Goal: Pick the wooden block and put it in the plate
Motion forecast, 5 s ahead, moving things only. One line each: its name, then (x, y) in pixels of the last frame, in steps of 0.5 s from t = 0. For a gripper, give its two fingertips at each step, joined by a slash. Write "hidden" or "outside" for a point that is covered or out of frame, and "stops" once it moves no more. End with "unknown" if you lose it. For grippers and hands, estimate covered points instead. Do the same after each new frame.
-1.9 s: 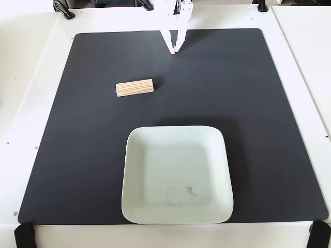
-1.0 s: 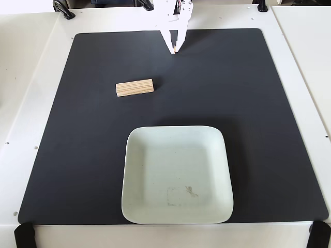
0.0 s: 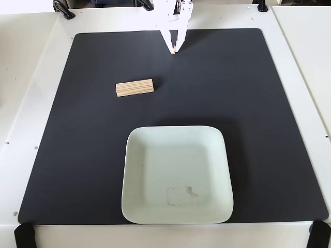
wooden block: (134, 88) (134, 88) (134, 88) (134, 88) (134, 88) (134, 88) (135, 87) (137, 81) (139, 75) (150, 71) (162, 67)
white robot gripper: (173, 53)/(176, 52) (162, 48)/(165, 47) (152, 44)/(154, 42) (142, 39)/(143, 38) (141, 65)/(143, 73) (134, 75)/(136, 89) (133, 81)/(135, 96) (136, 76)/(138, 90) (138, 71)/(141, 83) (145, 71)/(157, 77) (152, 70)/(173, 71)

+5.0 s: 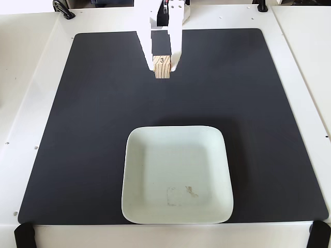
wooden block: (162, 67) (168, 98) (175, 129) (172, 155) (168, 174) stops
white robot gripper: (152, 70)/(173, 71) (157, 101)/(180, 102) (163, 133)/(188, 133) (162, 142)/(202, 138) (161, 138)/(211, 132) (164, 109)/(186, 106) (169, 84)/(174, 82) (175, 65)/(180, 63) (177, 57)/(181, 55) (175, 56)/(179, 54) (174, 54)/(178, 52)

